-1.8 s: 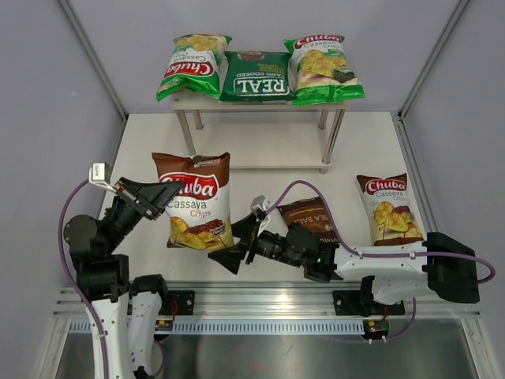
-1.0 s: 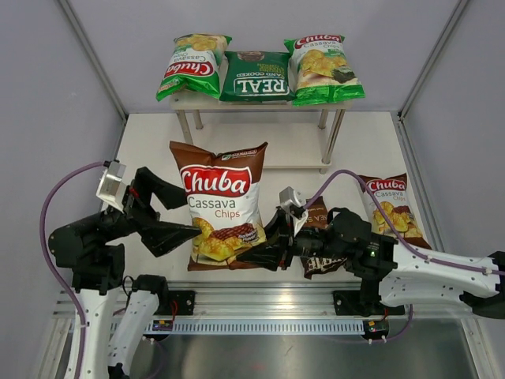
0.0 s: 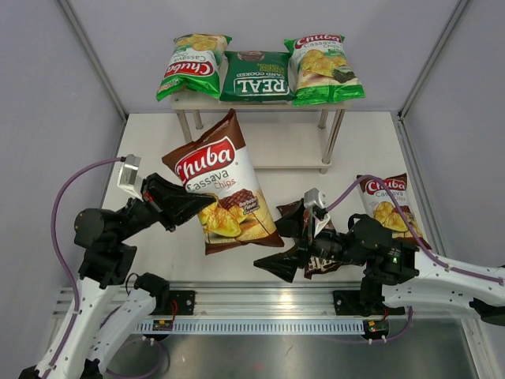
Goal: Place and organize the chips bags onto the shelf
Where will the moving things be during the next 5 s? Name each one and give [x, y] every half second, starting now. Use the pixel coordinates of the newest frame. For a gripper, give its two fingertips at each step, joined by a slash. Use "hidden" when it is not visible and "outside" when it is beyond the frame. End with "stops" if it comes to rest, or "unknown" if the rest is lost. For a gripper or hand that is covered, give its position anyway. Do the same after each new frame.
brown Chuba cassava chips bag: [223, 189] [218, 177] [213, 180] [215, 188] [231, 199] [241, 188] [257, 157] [248, 139] [228, 134] [217, 135] [218, 138]
robot's left gripper: [213, 194]/[213, 194] [209, 183]/[209, 183] [202, 186]/[202, 186] [201, 193]/[202, 197] [169, 205]/[186, 205] [128, 216]/[155, 210] [127, 219]/[155, 213] [130, 218]/[158, 213] stops
robot's right gripper: [254, 261]/[260, 230] [223, 248]/[232, 224] [227, 223]/[239, 206] [234, 220]/[237, 216] [250, 231]/[253, 227] [250, 217]/[253, 217] [262, 174]/[265, 177] [245, 156]/[249, 159] [224, 154]/[227, 157] [214, 152]/[218, 156] [212, 154]/[222, 164]

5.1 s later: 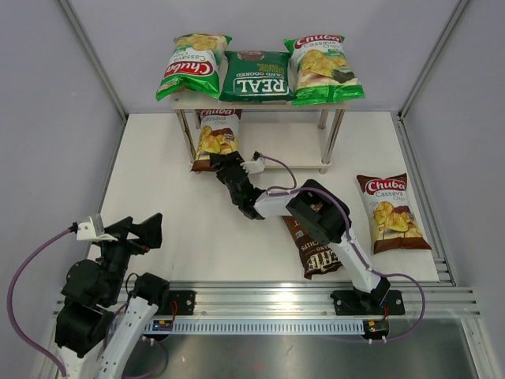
dark brown Kettle potato chips bag: [316, 236] [316, 236] [316, 236] [316, 236] [316, 236] [316, 236] [316, 236] [316, 236] [316, 236] [291, 230] [259, 219]
robot's left gripper: [131, 217]/[159, 213] [133, 216]/[160, 213] [133, 216]/[160, 213] [133, 216]/[160, 213] [134, 216]/[161, 213] [181, 214]/[203, 208] [236, 234]/[256, 226] [287, 235]/[307, 226] [297, 237]/[308, 231] [285, 232]/[286, 232] [245, 206]/[245, 206]
robot's right gripper: [213, 155]/[222, 165] [217, 162]/[227, 171] [221, 161]/[225, 165] [220, 161]/[228, 168] [226, 166]/[239, 175] [259, 178]/[281, 185] [307, 201]/[332, 204] [324, 214]/[348, 216] [331, 215]/[354, 217] [316, 226]/[336, 226] [282, 233]/[295, 230]

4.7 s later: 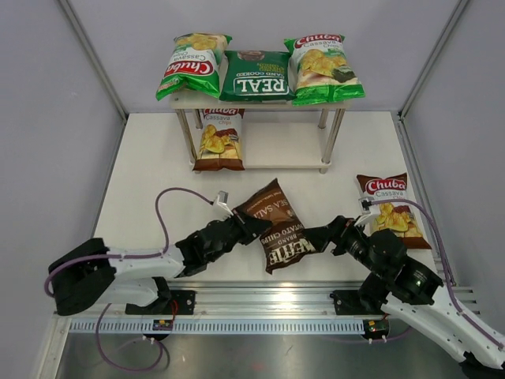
dark brown Kettle potato chips bag: [276, 227] [244, 213] [229, 203] [236, 201] [242, 203] [254, 202] [276, 192] [288, 162] [277, 142] [267, 138] [262, 137]
robot's left gripper: [270, 222]/[270, 221] [226, 204]/[226, 204] [217, 202]/[218, 201] [230, 202]/[230, 201] [233, 204]/[233, 204] [239, 208]/[242, 204] [208, 194]/[228, 188] [177, 200]/[206, 205] [174, 213]/[202, 221] stops
robot's right gripper: [303, 231]/[320, 230] [272, 233]/[283, 229] [253, 239]/[263, 235] [252, 223]/[261, 221] [258, 220]/[267, 222] [265, 219]/[267, 219] [280, 210]/[284, 212] [288, 167]/[292, 171] [275, 142]/[278, 147] [267, 146]/[269, 151] [261, 144]/[264, 152]

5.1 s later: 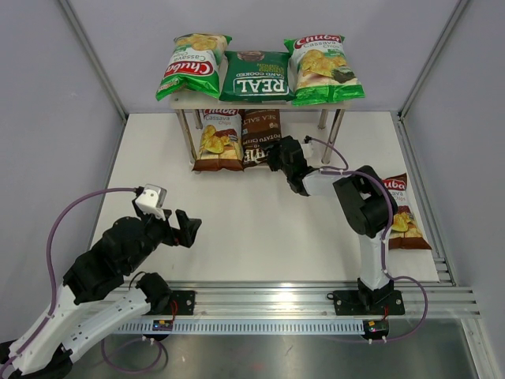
robot's left gripper: [172, 211]/[200, 219] [171, 211]/[199, 219] [170, 211]/[199, 218] [167, 210]/[196, 215] [201, 212]/[226, 212] [279, 220]/[303, 222] [280, 227]/[303, 230] [257, 232]/[280, 239] [244, 236]/[266, 245] [242, 235]/[263, 245] [238, 234]/[260, 243]
robot's right gripper: [261, 144]/[265, 154] [263, 142]/[272, 161] [273, 149]/[286, 168] [301, 162]/[322, 175] [334, 187]/[358, 200] [354, 200]/[379, 214] [372, 174]/[395, 192] [362, 177]/[389, 183] [359, 185]/[382, 179] [362, 187]/[381, 182] [368, 187]/[369, 187]

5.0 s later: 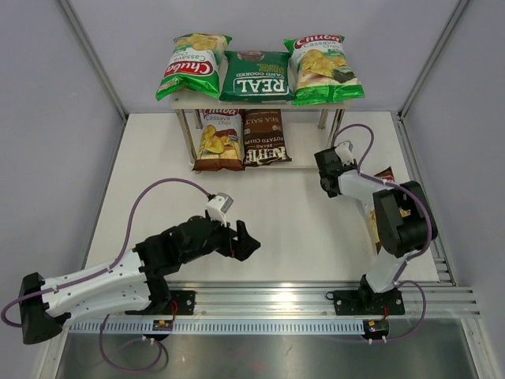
brown Chuba cassava chips bag: [387, 212] [351, 216] [313, 227] [269, 227] [262, 234] [262, 239] [263, 245] [252, 235] [238, 221] [238, 212] [250, 223]
robot's left gripper: [237, 233]/[259, 243] [233, 224]/[254, 236] [237, 221]/[259, 234] [209, 209]/[232, 215] [208, 219]/[224, 203] [223, 245]/[239, 222] [230, 250]/[244, 226] [240, 235]/[241, 233] [219, 220]/[220, 219] [216, 222]/[216, 224] [222, 231]/[221, 234]
robot's right gripper: [364, 185]/[364, 185] [331, 193]/[331, 193] [278, 203]/[278, 203] [252, 202]/[252, 202] [257, 228]/[257, 228] [255, 232]/[255, 232] [254, 245]/[254, 245] [257, 255]/[257, 240] [263, 222]/[284, 201] [289, 181]/[301, 183] [302, 205]/[295, 204]

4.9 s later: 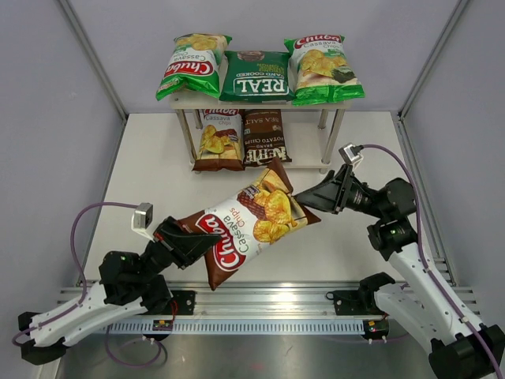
brown Chuba cassava chips bag: [249, 223] [257, 227] [266, 230] [272, 212] [285, 187] [306, 156] [305, 135] [310, 125] [297, 122] [295, 123] [300, 128]
robot's left gripper: [221, 232]/[220, 234] [235, 237]/[233, 240] [240, 230]/[234, 246] [203, 209]/[211, 212] [170, 212]/[188, 208] [172, 214]/[197, 222] [169, 216]/[194, 225] [166, 217]/[189, 227] stops
robot's right gripper: [298, 197]/[293, 197] [304, 217]/[296, 214] [305, 224]/[303, 221] [299, 210]/[300, 210] [304, 194]/[305, 196] [321, 165]/[322, 168] [318, 145]/[318, 149] [311, 133]/[312, 137] [298, 133]/[300, 137] [298, 132]/[300, 137] [295, 133]/[300, 142]

